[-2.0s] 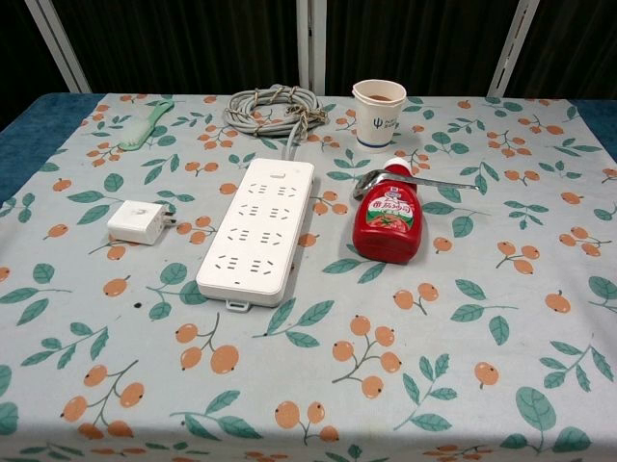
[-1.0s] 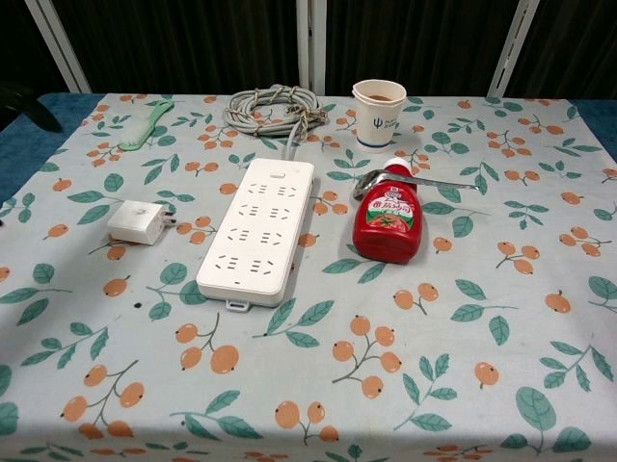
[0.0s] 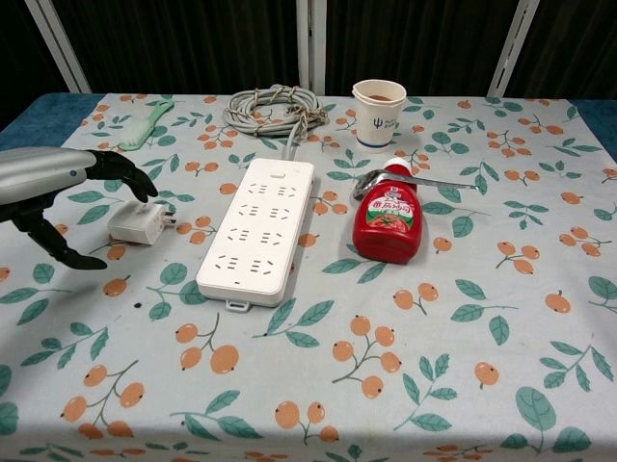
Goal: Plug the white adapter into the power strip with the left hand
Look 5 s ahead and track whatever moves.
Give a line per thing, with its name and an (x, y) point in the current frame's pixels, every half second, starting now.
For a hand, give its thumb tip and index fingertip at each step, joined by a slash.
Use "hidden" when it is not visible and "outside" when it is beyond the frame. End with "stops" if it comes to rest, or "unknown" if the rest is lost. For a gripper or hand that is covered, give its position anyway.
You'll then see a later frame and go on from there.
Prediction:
white power adapter: (139, 222) (140, 217) (140, 210) (137, 210) (136, 209) (136, 203) (119, 193) (105, 197) (126, 209) (134, 211) (135, 210)
left robot hand: (106, 266)/(156, 194) (113, 264)/(161, 194) (120, 253)/(166, 186) (127, 236)/(161, 179) (130, 226)/(149, 184) (132, 215)/(143, 185) (110, 202)/(126, 180) (94, 205)/(117, 185) (119, 218)/(146, 198) (128, 219)/(164, 196) (144, 211)/(180, 171)

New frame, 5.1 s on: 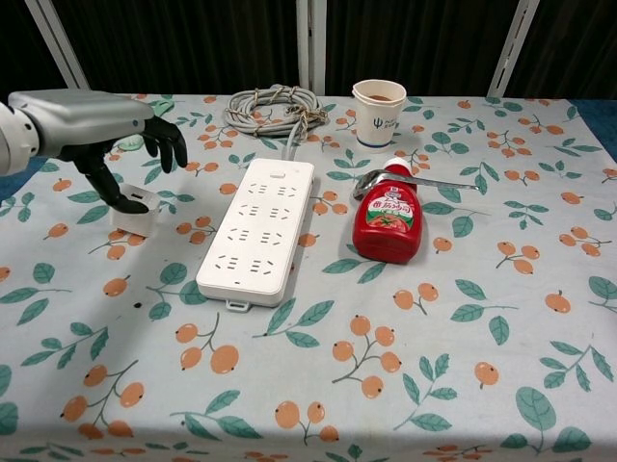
white power adapter: (135, 210) (135, 210) (135, 210) (166, 182) (220, 149) (254, 167) (265, 178) (260, 184) (258, 187) (256, 190) (254, 194)
left robot hand: (148, 209)/(183, 166) (140, 222)/(167, 191) (133, 216)/(152, 192) (163, 187)/(178, 164) (219, 154)/(230, 129) (253, 170)/(262, 146) (263, 182)/(271, 158) (260, 188)/(267, 165) (258, 191)/(265, 168) (255, 193)/(263, 170) (253, 198)/(261, 175)

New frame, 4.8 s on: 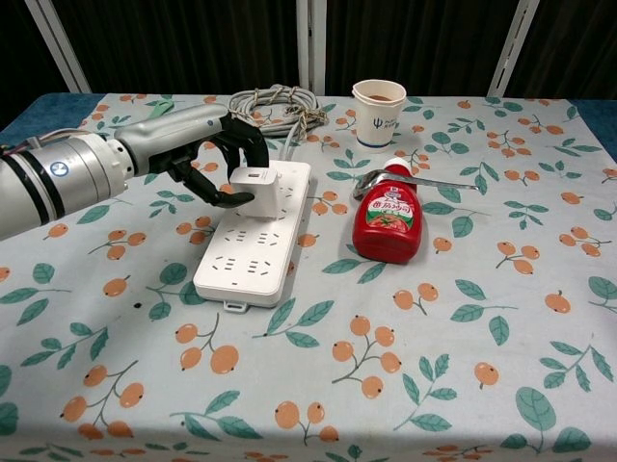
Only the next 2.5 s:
left robot hand: (254, 196)/(261, 173) (253, 201)/(260, 177) (256, 206)/(263, 180) (246, 204)/(270, 162) (183, 166)/(207, 106) (96, 111)/(108, 38)

